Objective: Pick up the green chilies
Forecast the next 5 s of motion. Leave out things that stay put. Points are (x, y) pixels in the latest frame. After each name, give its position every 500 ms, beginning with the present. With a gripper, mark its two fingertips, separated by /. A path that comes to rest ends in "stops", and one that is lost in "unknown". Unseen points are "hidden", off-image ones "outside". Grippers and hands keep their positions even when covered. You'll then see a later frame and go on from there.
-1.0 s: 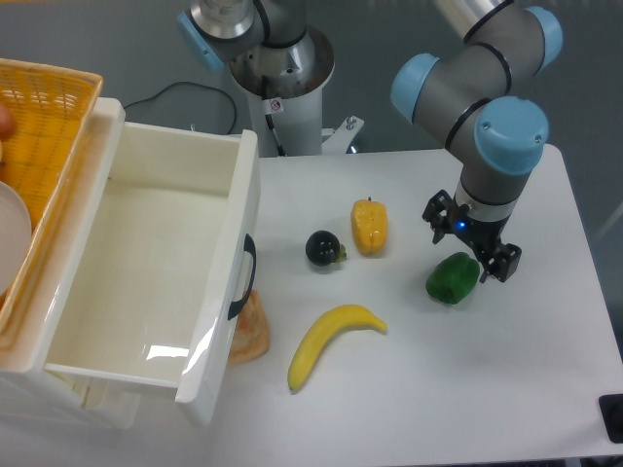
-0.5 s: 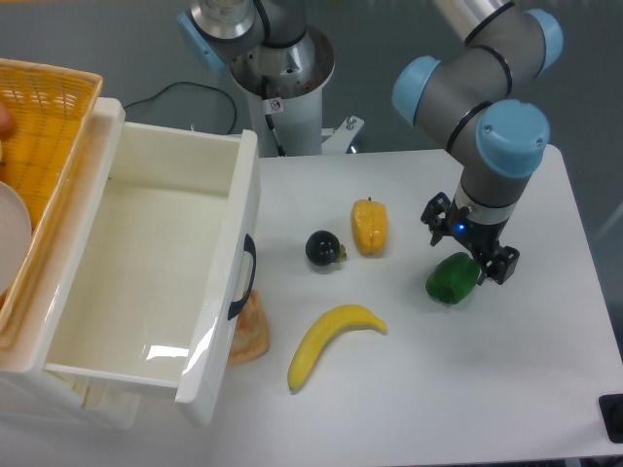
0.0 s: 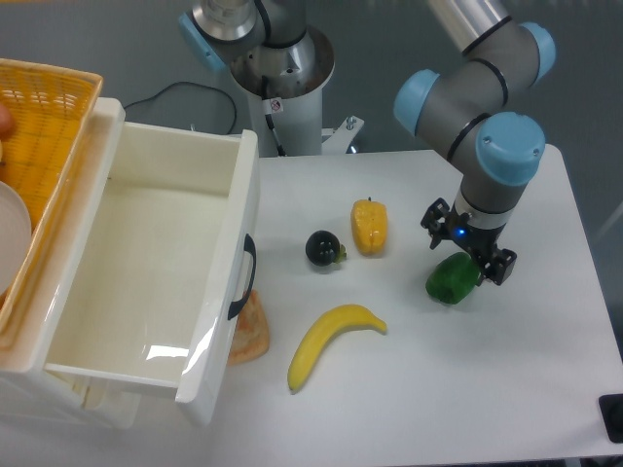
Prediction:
green bell pepper: (453, 278) (453, 278) (453, 278) (456, 281) (459, 284) (458, 282) (460, 283) (463, 284) (465, 282) (471, 276) (466, 262)
gripper: (479, 279)/(436, 246) (497, 272)/(452, 244) (491, 281)/(445, 259) (487, 285)/(441, 263) (480, 287)/(444, 269) (489, 289)/(444, 266) (493, 288)/(447, 266) (488, 290)/(443, 268) (475, 292)/(445, 277) (474, 281)/(465, 277) (477, 262)/(467, 258)

